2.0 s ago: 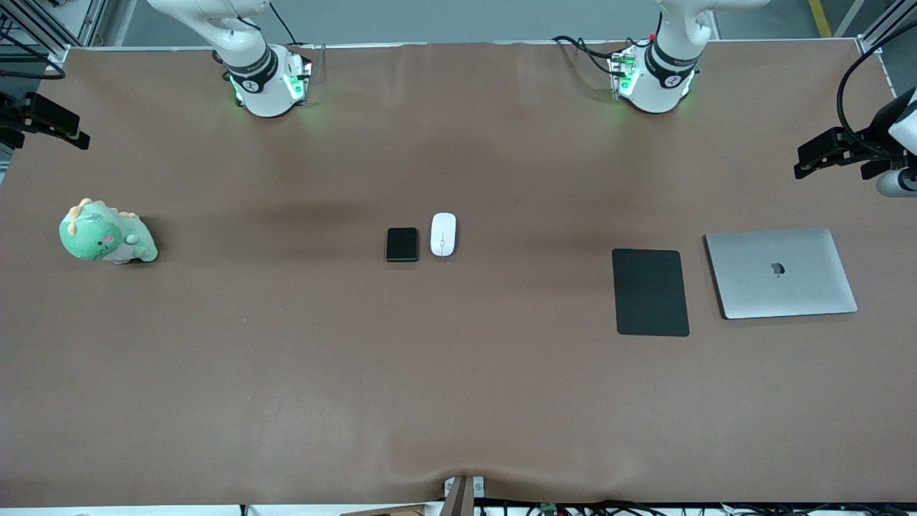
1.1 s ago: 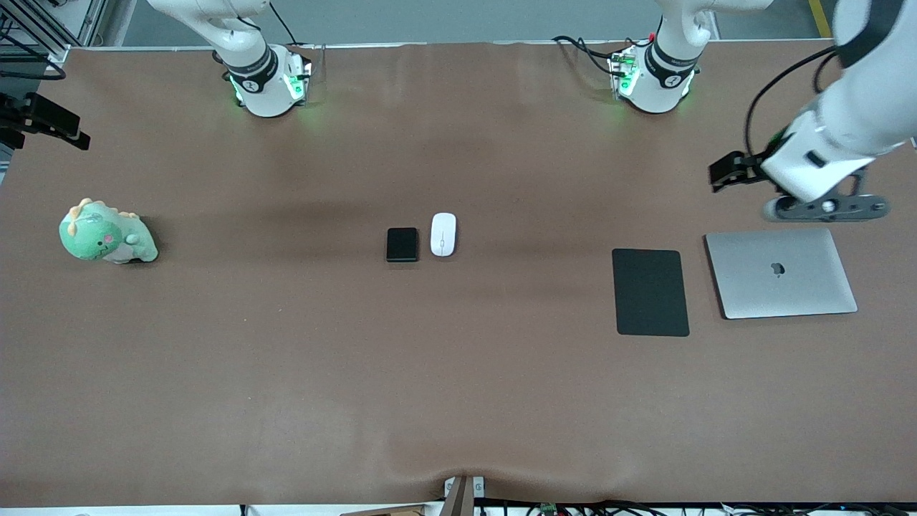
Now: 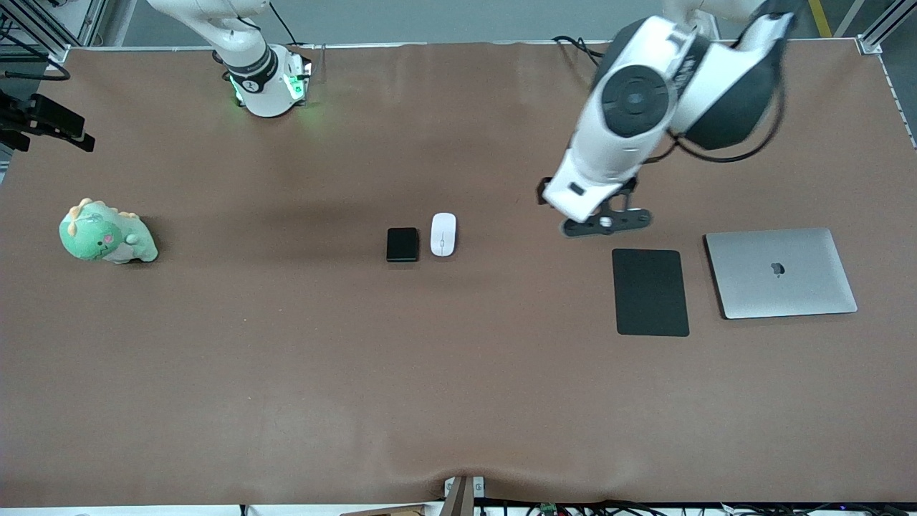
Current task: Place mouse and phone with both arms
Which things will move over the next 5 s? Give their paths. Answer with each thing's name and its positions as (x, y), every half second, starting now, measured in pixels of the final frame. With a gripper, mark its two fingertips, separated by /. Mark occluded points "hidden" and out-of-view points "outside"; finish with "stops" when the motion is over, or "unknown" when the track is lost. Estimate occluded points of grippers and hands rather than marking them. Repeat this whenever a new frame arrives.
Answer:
robot's left gripper: (556, 203)/(606, 196) (490, 203)/(535, 199) (454, 211)/(496, 209) (438, 219)/(477, 217) (433, 224)/(470, 223) (426, 232)/(462, 229) (428, 232)/(464, 230) (429, 232)/(463, 230) (433, 234)/(456, 233) (439, 238)/(463, 236) (489, 259)/(515, 252)
robot's right gripper: (31, 146)/(91, 146) (31, 146)/(91, 146) (33, 146)/(92, 146) (27, 146)/(85, 147) (28, 146)/(86, 147) (29, 146)/(87, 146) (29, 146)/(87, 146) (41, 152)/(96, 151) (50, 159)/(104, 157) (92, 191)/(141, 189) (124, 213)/(174, 207)

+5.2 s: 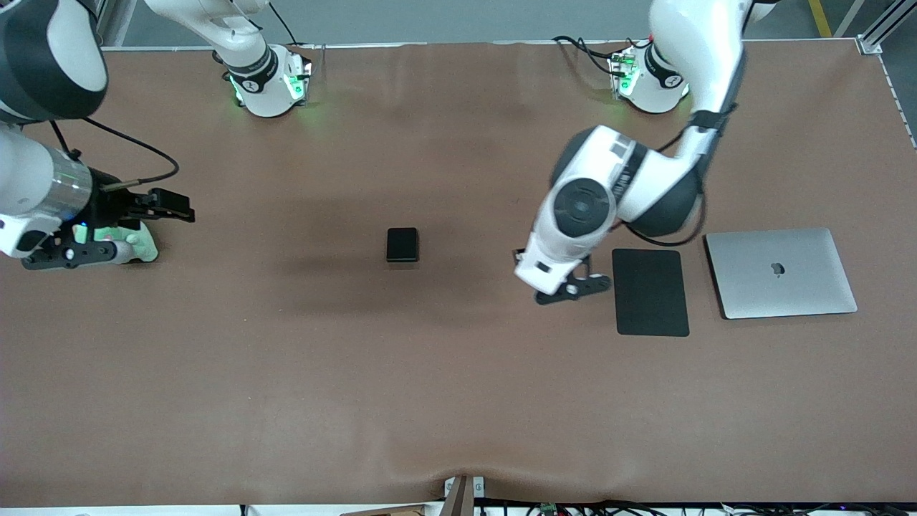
small black phone: (403, 245) (403, 245) (403, 245) (403, 245) (403, 245) (403, 245) (403, 245) (403, 245) (403, 245) (403, 245) (385, 252)
robot's left gripper: (534, 263)/(562, 256) (603, 286)/(632, 279) (647, 297)/(676, 293) (645, 298)/(672, 296) (641, 290)/(666, 289) (644, 291)/(669, 292) (640, 289)/(668, 291) (644, 292)/(683, 294) (684, 279)/(731, 280) (728, 250)/(783, 249) (784, 185)/(847, 185)
robot's right gripper: (143, 224)/(192, 217) (195, 244)/(242, 238) (262, 256)/(306, 253) (313, 259)/(355, 256) (331, 259)/(370, 258) (361, 248)/(398, 248) (376, 248)/(412, 248) (385, 242)/(420, 242) (388, 243)/(423, 243) (392, 243)/(421, 242) (373, 252)/(403, 254)

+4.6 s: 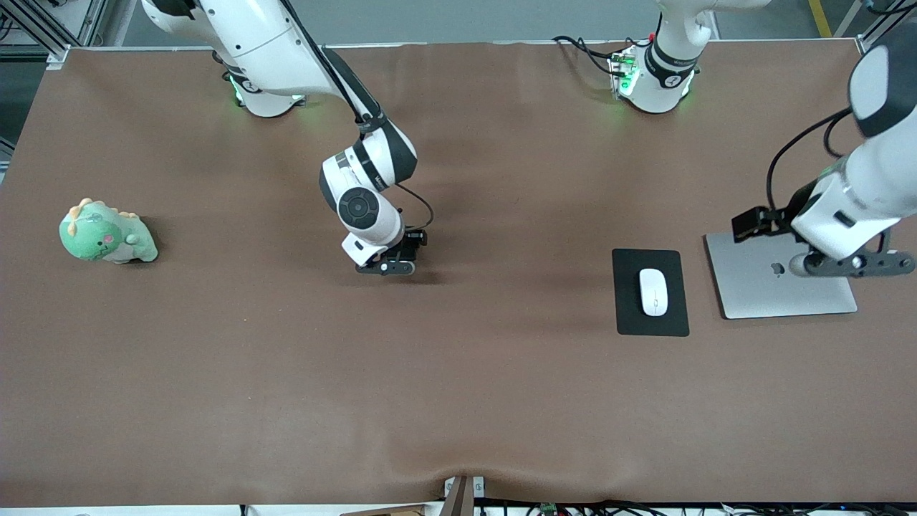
small black phone: (403, 245) (378, 255) (330, 261) (278, 263) (238, 261) (213, 259) stops
robot's left gripper: (739, 237)/(795, 236) (797, 168)/(861, 170) (801, 154)/(866, 156) (811, 159)/(878, 159) (806, 164)/(871, 164) (803, 166)/(868, 165) stops
robot's right gripper: (388, 242)/(417, 242) (363, 253)/(393, 255) (319, 259)/(349, 262) (262, 263)/(293, 264) (222, 258)/(252, 259) (200, 258)/(229, 259) (200, 255)/(229, 255) (191, 258)/(226, 257) (176, 273)/(214, 272) (142, 288)/(184, 286) (95, 287)/(144, 281)

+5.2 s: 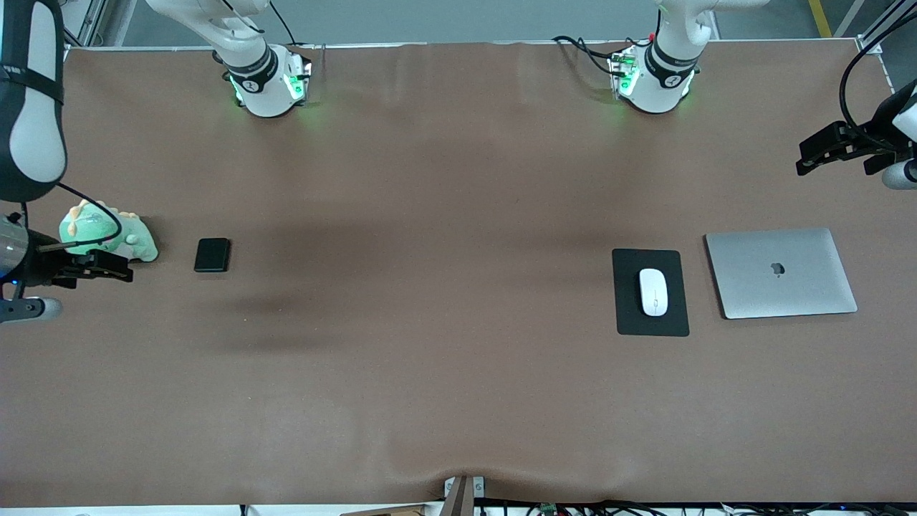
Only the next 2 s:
robot's right gripper: (77, 283)/(129, 277) (49, 261)/(105, 253) (17, 193)/(79, 183) (28, 163)/(87, 153) (34, 158)/(92, 148)

